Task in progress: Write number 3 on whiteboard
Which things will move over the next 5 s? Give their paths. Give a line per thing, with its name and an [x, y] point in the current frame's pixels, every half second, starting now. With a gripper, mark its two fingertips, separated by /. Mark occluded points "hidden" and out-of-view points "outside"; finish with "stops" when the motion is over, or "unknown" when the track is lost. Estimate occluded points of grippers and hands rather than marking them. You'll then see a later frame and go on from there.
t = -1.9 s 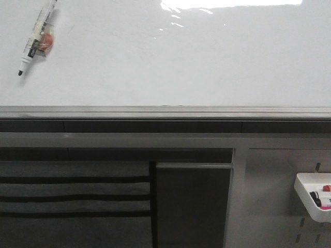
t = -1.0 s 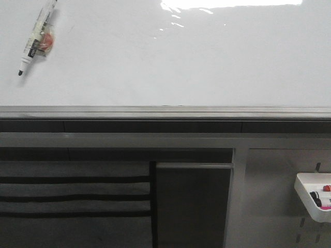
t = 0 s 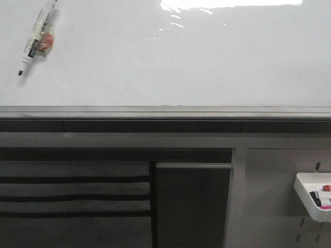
white marker with taped red magnet: [39, 35] [39, 35] [39, 35] [39, 35] [39, 35] [39, 35] [39, 36] [40, 36] [45, 35] [47, 35] [48, 35]

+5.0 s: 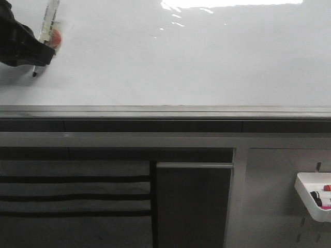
white marker with taped red magnet: [48, 35] [47, 35] [47, 35] [45, 35] [35, 32] [43, 18] [54, 25] [62, 31] [61, 32] [61, 33] hidden
left gripper: [52, 57]/[40, 50] [52, 59]/[41, 50] [53, 60]/[41, 51] [48, 61]/[38, 49] [26, 63]/[26, 41] [16, 52]/[19, 35] [21, 61]/[27, 44] [26, 69]/[34, 52] [25, 70]/[33, 52] [24, 70]/[35, 46] outside
right gripper: outside outside outside outside outside [287, 3]/[294, 3] [174, 8]/[187, 9] [81, 15]/[97, 16] [83, 18]/[94, 18] [84, 18]/[93, 18] outside

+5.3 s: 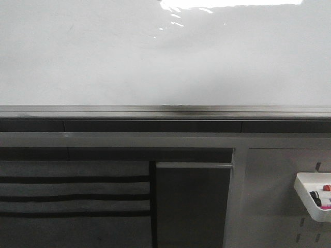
white marker with taped red magnet: hidden [277, 12] [222, 9] [189, 9] [188, 22] [199, 31] [233, 27] [268, 23] [218, 32] [167, 41] [115, 50]
right gripper: outside [312, 2]/[303, 0] outside outside [207, 13]/[196, 11] [218, 22]/[207, 19] [256, 16]/[249, 12] [294, 9]/[290, 4] [243, 22]/[243, 17] [190, 34]/[194, 29] [137, 47]/[145, 42]

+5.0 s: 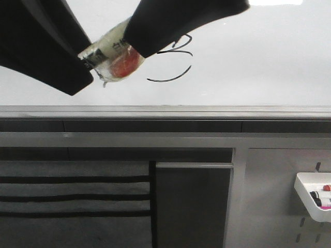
white marker with taped red magnet: [114, 51] [114, 52] [113, 52] [97, 42] [34, 7] [45, 28] [46, 30] [46, 32] stops
left gripper: [84, 87]/[90, 58] [90, 85]/[92, 59] [91, 85]/[92, 58] [79, 71]/[79, 47] [38, 20]/[33, 6] [47, 49]/[50, 20] [48, 51]/[51, 24] [50, 54]/[52, 27] outside outside outside

